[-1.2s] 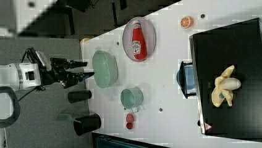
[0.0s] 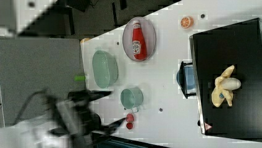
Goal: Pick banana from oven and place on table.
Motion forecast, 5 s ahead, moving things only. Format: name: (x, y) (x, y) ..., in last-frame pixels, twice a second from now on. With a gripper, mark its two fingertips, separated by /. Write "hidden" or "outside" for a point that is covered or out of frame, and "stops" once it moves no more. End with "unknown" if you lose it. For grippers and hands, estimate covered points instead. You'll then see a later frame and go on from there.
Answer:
peeled toy banana: (225, 86) (225, 86) (226, 87) (222, 89) (177, 90) (132, 91) (92, 92) (113, 91) (133, 89) (149, 88) (146, 86)
black two-finger gripper: (112, 93)/(126, 118) (182, 89)/(197, 116) (211, 88)/(224, 110) (217, 89)/(227, 103) (174, 90)/(183, 101) (130, 92)/(140, 99) (92, 93)/(102, 98) (112, 91)/(121, 96) (132, 89)/(139, 95) (147, 87)/(154, 94) (142, 83)/(150, 92)

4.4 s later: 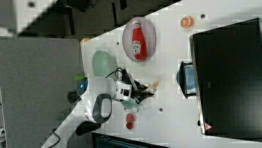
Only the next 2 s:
black two-finger gripper: (148, 87)/(154, 94) (143, 84)/(151, 93) (136, 81)/(143, 94) (111, 85)/(118, 103) (67, 89)/(77, 111)

